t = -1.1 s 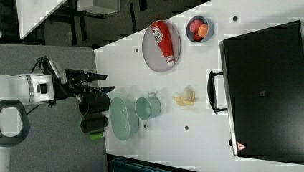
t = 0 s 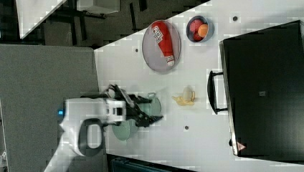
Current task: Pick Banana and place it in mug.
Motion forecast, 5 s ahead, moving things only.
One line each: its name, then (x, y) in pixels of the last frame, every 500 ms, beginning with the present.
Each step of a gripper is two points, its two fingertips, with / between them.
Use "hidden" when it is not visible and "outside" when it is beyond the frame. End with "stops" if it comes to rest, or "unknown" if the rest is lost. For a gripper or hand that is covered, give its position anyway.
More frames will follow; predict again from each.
peeled toy banana: (186, 97) (186, 97) (186, 97) (189, 98) (181, 94) (156, 99) (120, 111) (124, 113) (129, 115) (134, 116) (140, 118)
robot gripper: (152, 101)/(163, 117) (165, 97)/(177, 112) (177, 95)/(188, 108) (184, 97)/(191, 106) (175, 95)/(180, 101) (149, 99)/(153, 106) (113, 111)/(115, 119) (118, 112)/(120, 119) (123, 113)/(125, 120) (126, 111)/(129, 121) (127, 107)/(132, 123)

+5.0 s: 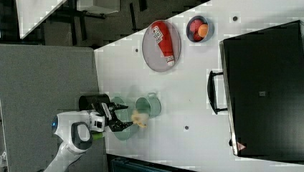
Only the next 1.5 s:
peeled toy banana: (140, 118) (142, 113) (143, 109) (144, 106)
robot gripper: (128, 107)/(133, 123) (110, 104)/(118, 123) (92, 100)/(103, 122) (81, 98)/(95, 122)

